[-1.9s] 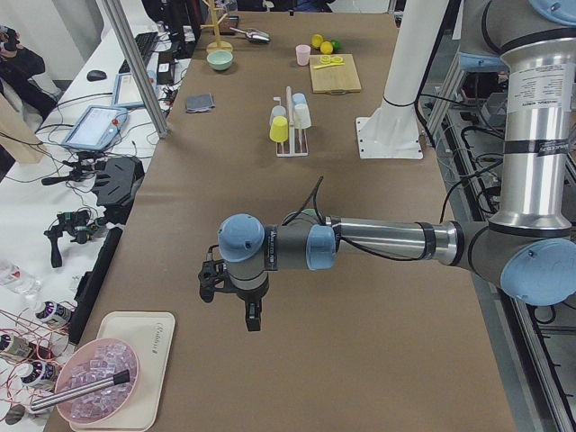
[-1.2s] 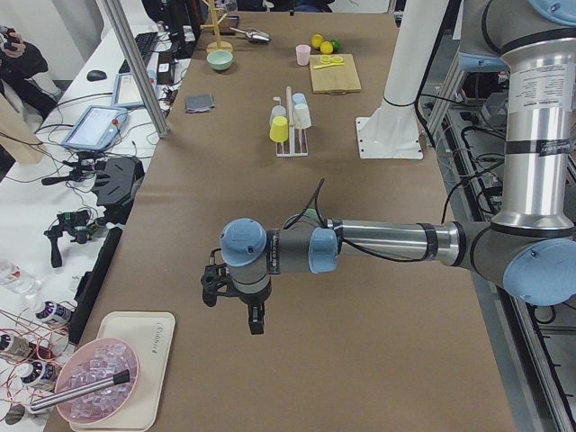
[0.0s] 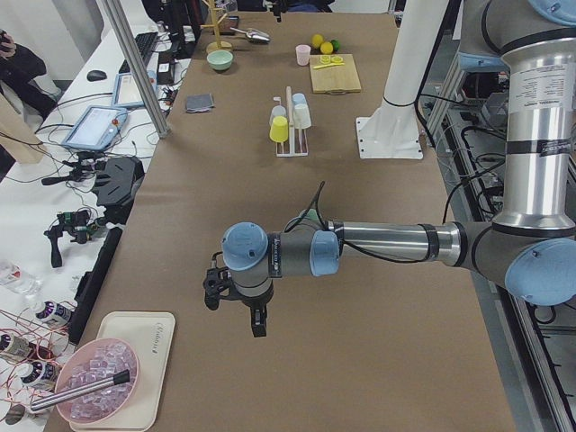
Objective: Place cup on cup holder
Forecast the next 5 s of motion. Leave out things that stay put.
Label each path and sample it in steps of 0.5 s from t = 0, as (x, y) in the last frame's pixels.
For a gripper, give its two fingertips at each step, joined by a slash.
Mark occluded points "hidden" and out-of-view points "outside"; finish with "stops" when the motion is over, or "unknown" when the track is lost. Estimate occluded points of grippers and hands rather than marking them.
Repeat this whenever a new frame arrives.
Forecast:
robot's left gripper: (262, 329)/(261, 295) (262, 329)/(261, 294) (261, 327)/(261, 292) (254, 317)/(256, 284) (228, 260)/(235, 234) (232, 232)/(241, 211) (244, 238)/(250, 217) (253, 234)/(256, 213) (260, 230)/(263, 209) (272, 229)/(276, 209) (286, 231)/(289, 211)
robot's right gripper: (281, 22)/(285, 14) (275, 31)/(279, 22) (271, 42)/(273, 34) (276, 53)/(279, 45) (283, 56)/(284, 48) (286, 59)/(287, 51) (289, 58)/(290, 50) (293, 59)/(294, 51) (299, 61)/(300, 52) (305, 64)/(305, 55) (308, 64)/(308, 56)

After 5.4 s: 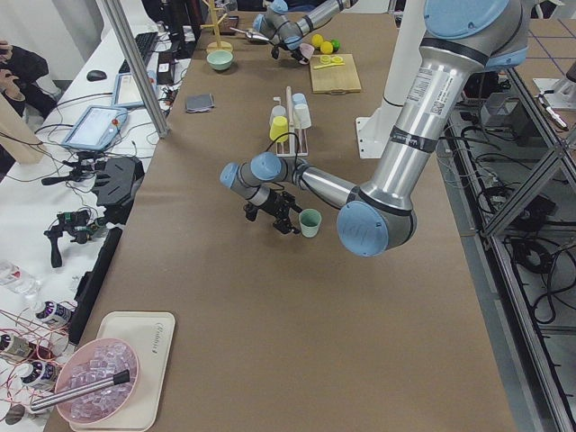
mint green cup: (310, 223) (311, 222) (312, 221) (314, 219) (317, 218) (318, 215) (314, 205) (309, 196) (281, 190) (257, 180) (252, 152)
pink cup: (305, 54) (300, 52) (295, 49) (289, 48) (281, 49) (274, 48) (270, 40) (265, 32) stops
robot's left gripper: (297, 232)/(300, 213) (307, 236)/(308, 216) (314, 234)/(315, 215) (316, 233)/(316, 214) (319, 235)/(319, 216) (323, 228)/(322, 214) (322, 215)/(321, 201) (308, 213)/(309, 198) (278, 213)/(286, 201) (245, 195)/(259, 184) (235, 164)/(251, 156)
robot's right gripper: (308, 63)/(308, 55) (307, 62)/(307, 55) (301, 59)/(302, 52) (290, 57)/(290, 53) (280, 59)/(280, 58) (275, 57)/(275, 58) (270, 50)/(269, 56) (265, 29)/(264, 41) (266, 24)/(261, 38) (267, 29)/(260, 42) (271, 34)/(261, 46)

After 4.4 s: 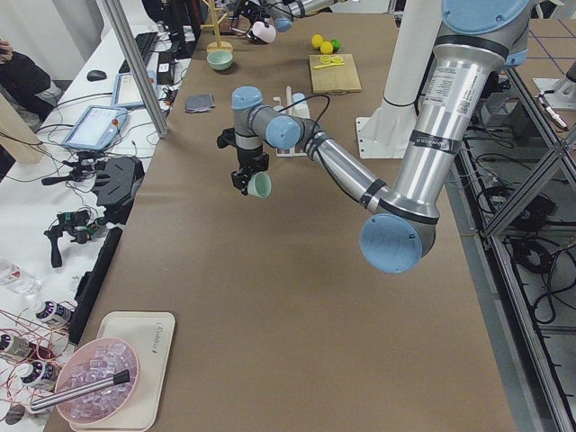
mint green cup: (258, 185) (253, 157) (249, 129) (268, 114) (287, 98) (303, 94) (310, 96) (310, 96) (310, 97) (308, 98) (302, 96)
pink cup: (264, 32) (265, 36) (266, 39) (267, 46) (268, 54) (267, 61) (268, 69) (274, 76) (279, 83) (282, 90) (282, 95)
robot's left gripper: (250, 199)/(262, 189) (235, 170)/(251, 162) (235, 136)/(251, 128) (243, 103)/(258, 95) (272, 95)/(284, 84) (292, 99)/(301, 88) (299, 101)/(308, 91) (300, 101)/(309, 90) (301, 100)/(312, 90) (298, 102)/(308, 92) (292, 101)/(302, 91)
robot's right gripper: (267, 28)/(260, 41) (271, 34)/(261, 47) (272, 36)/(261, 48) (275, 43)/(263, 52) (277, 53)/(263, 61) (276, 59)/(262, 65) (277, 66)/(263, 72) (285, 77)/(271, 83) (292, 86)/(278, 93) stops

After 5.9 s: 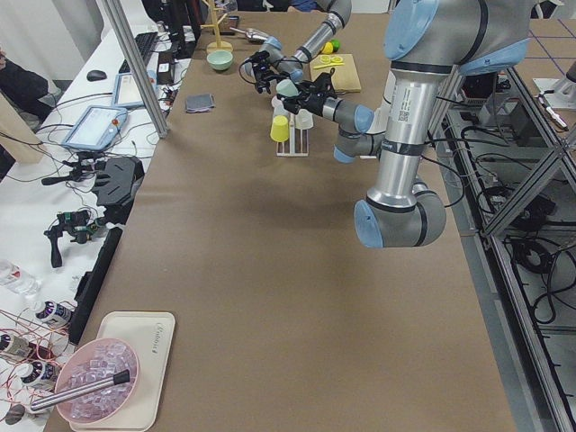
mint green cup: (289, 92) (297, 94) (304, 95) (306, 96) (303, 98) (302, 101) (302, 104) (302, 106) (302, 107) (302, 107) (303, 119)
robot's left gripper: (277, 95)/(287, 85) (286, 97)/(296, 86) (297, 99)/(307, 88) (295, 100)/(306, 90) (292, 100)/(303, 91) (292, 104)/(303, 96) (292, 106)/(303, 99) stops
robot's right gripper: (290, 86)/(273, 94) (279, 77)/(261, 85) (278, 68)/(261, 78) (282, 60)/(268, 73) (279, 51)/(270, 66) (279, 50)/(276, 62) (284, 53)/(286, 58) (290, 52)/(290, 50) (288, 44)/(285, 40) (285, 38)/(281, 33) (283, 34)/(280, 28)

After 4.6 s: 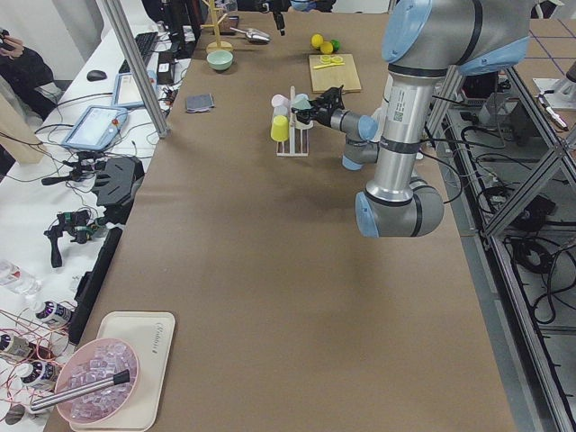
mint green cup: (302, 107) (303, 121) (304, 127) (305, 128) hidden hidden (305, 128) stops
robot's left gripper: (292, 110)/(302, 102) (292, 111)/(303, 102) (291, 111)/(305, 100) (282, 86)/(298, 75) (237, 77)/(256, 74) (199, 122)/(218, 119) (194, 195)/(211, 186) (219, 266)/(228, 244) (247, 308)/(244, 277) (261, 305)/(254, 273) (272, 319)/(266, 286)
robot's right gripper: (284, 38)/(280, 33) (283, 34)/(281, 28) (287, 33)/(288, 25) (288, 30)/(290, 22) (289, 27)/(290, 18) (291, 25)/(293, 16) (293, 25)/(294, 17) (291, 26)/(291, 18) (285, 24)/(286, 17) stops

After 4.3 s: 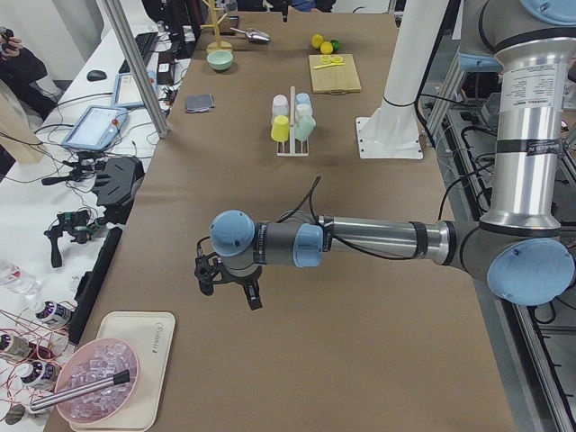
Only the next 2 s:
robot's left gripper: (254, 302)/(247, 271) (269, 313)/(261, 280) (276, 327)/(271, 293) (280, 332)/(274, 299) (279, 332)/(273, 299)

